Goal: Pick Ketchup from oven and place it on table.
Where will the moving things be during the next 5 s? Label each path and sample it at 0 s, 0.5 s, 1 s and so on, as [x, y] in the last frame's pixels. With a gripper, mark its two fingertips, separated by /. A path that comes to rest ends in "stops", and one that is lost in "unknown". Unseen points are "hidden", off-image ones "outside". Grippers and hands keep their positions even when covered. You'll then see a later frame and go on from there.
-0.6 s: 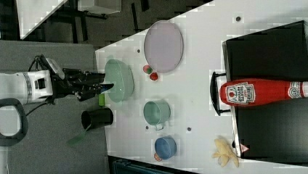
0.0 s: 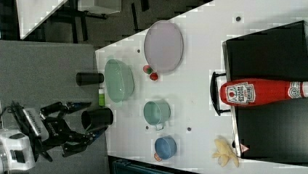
red plush ketchup bottle: [263, 92] [263, 92] [263, 92] [263, 92] [264, 92] [266, 93] [253, 89] [190, 73] [127, 57] [141, 68] [170, 84]
black two-finger gripper: [91, 103]/[107, 127] [143, 95]/[156, 122] [194, 86]/[205, 117] [228, 77]/[235, 111] [236, 79]/[241, 110] [239, 83]/[244, 110] [229, 84]/[234, 107] [175, 76]/[184, 94] [121, 67]/[134, 81] [136, 77]/[149, 89] [165, 91]/[175, 102]

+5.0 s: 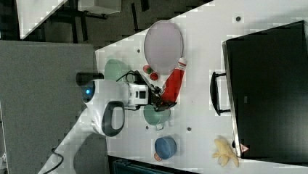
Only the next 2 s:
red plush ketchup bottle: [173, 86] [185, 89] [193, 91] [192, 90] [191, 90]
black two-finger gripper: [167, 92]/[177, 103] [172, 91]/[182, 104] [166, 89]/[176, 104] [127, 83]/[138, 99] [88, 76]/[99, 94]

